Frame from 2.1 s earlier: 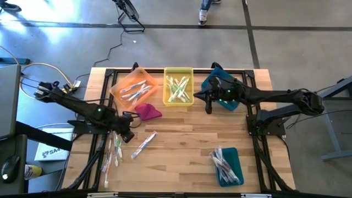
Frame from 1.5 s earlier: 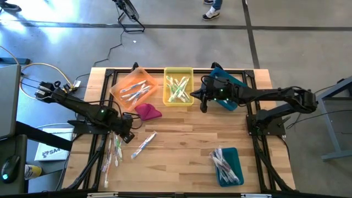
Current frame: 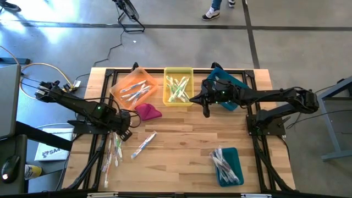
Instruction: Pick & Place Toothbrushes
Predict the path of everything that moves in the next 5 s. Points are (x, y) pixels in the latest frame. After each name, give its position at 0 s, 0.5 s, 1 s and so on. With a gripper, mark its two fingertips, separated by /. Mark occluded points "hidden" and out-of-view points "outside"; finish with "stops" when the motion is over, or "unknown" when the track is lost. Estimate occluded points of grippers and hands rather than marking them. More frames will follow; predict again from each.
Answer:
blue wrapped toothbrush: hidden hidden hidden hidden hidden hidden hidden (144, 119) (146, 113) (145, 101) (140, 92)
green wrapped toothbrush: (118, 145) (118, 145) (118, 145) (118, 145) (118, 145) (117, 143) (129, 145) (133, 135) (135, 131) stops
pink wrapped toothbrush: (116, 150) (116, 150) (116, 150) (116, 150) (116, 150) (112, 147) (121, 145) (127, 138) (129, 137) stops
robot's left gripper: (125, 131)/(125, 131) (124, 130)/(126, 132) (122, 127)/(126, 131) (123, 131)/(127, 134) (125, 132)/(128, 135) (126, 133)/(126, 133) (139, 134)/(139, 134) (151, 121)/(151, 121) (156, 111)/(156, 111) (156, 100)/(156, 101) (149, 88)/(149, 88)

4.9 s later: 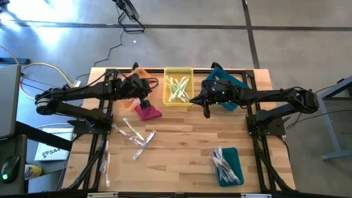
blue wrapped toothbrush: (141, 92) (136, 91) (131, 89) (133, 89) (134, 89) (134, 90) (135, 92) stops
robot's left gripper: (152, 90)/(152, 90) (141, 81)/(141, 81) (136, 80)/(136, 81) (138, 83)/(138, 84) (137, 84)/(138, 85) (137, 83)/(140, 86) (145, 92)/(147, 96) (147, 91)/(147, 96) (141, 112)/(139, 117) (143, 119)/(140, 124) (150, 126)/(151, 131)

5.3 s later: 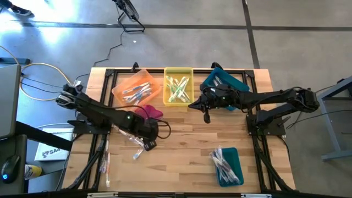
blue wrapped toothbrush: (144, 145) (144, 145) (144, 145) (144, 146) (146, 147) (149, 148) (152, 144) (158, 130) (159, 113) (151, 97) (140, 84)
robot's left gripper: (150, 133)/(152, 137) (148, 136)/(152, 140) (148, 137)/(151, 141) (146, 138)/(150, 142) (147, 139)/(150, 143) (152, 143)/(153, 144) (157, 140)/(158, 141) (165, 129)/(165, 129) (167, 110)/(167, 111) (161, 90)/(161, 91) (144, 81)/(145, 82)

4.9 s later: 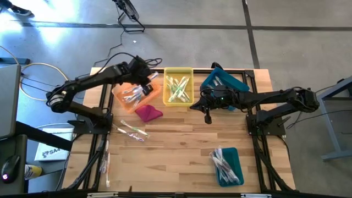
blue wrapped toothbrush: (145, 84) (135, 87) (135, 89) stops
robot's left gripper: (150, 80)/(151, 81) (138, 84)/(139, 84) (137, 83)/(138, 84) (137, 82)/(139, 85) (142, 83)/(144, 86) (148, 90)/(149, 93) (148, 96)/(148, 97) (139, 119)/(139, 119) (136, 123)/(136, 123) (133, 125)/(133, 125) (133, 125)/(131, 128)

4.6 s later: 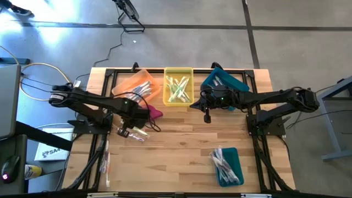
green wrapped toothbrush: (135, 129) (135, 129) (134, 129) (134, 130) (134, 130) (139, 130) (145, 120) (155, 102) (167, 83) (175, 74) (178, 80)
robot's left gripper: (133, 125)/(132, 126) (134, 124)/(131, 129) (135, 125)/(133, 130) (131, 128)/(129, 133) (131, 130)/(131, 130) (137, 130)/(136, 131) (140, 123)/(140, 123) (148, 96)/(148, 96) (161, 71)/(161, 71) (176, 78)/(176, 78) (177, 80)/(177, 81)

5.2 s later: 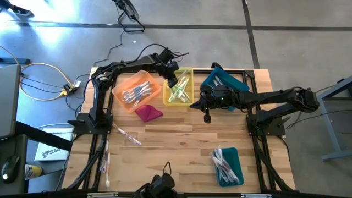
robot's left gripper: (177, 80)/(177, 81) (176, 77)/(178, 80) (175, 75)/(176, 78) (181, 80)/(180, 84) (166, 93)/(165, 97) (152, 112)/(151, 117) (150, 118)/(149, 123) (150, 121)/(148, 126) (140, 128)/(138, 131) (132, 134)/(130, 136) (130, 135)/(128, 138)

